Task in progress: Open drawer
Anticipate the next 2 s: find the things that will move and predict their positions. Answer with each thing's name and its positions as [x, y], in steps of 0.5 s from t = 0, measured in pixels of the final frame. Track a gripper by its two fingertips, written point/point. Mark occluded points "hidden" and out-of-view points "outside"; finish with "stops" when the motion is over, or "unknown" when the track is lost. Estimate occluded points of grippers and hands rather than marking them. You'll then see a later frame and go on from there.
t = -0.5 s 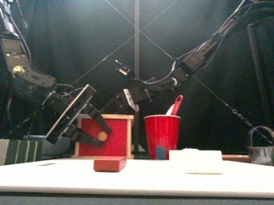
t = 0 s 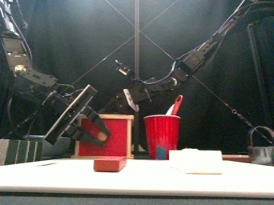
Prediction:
red drawer with wooden knob: [103, 137] [103, 137] [101, 137] [98, 136] [97, 136]
left gripper: [110, 136]/[104, 145] [110, 136]/[104, 145] [109, 135]/[101, 145] [107, 134]/[98, 145] [106, 135]/[97, 146]

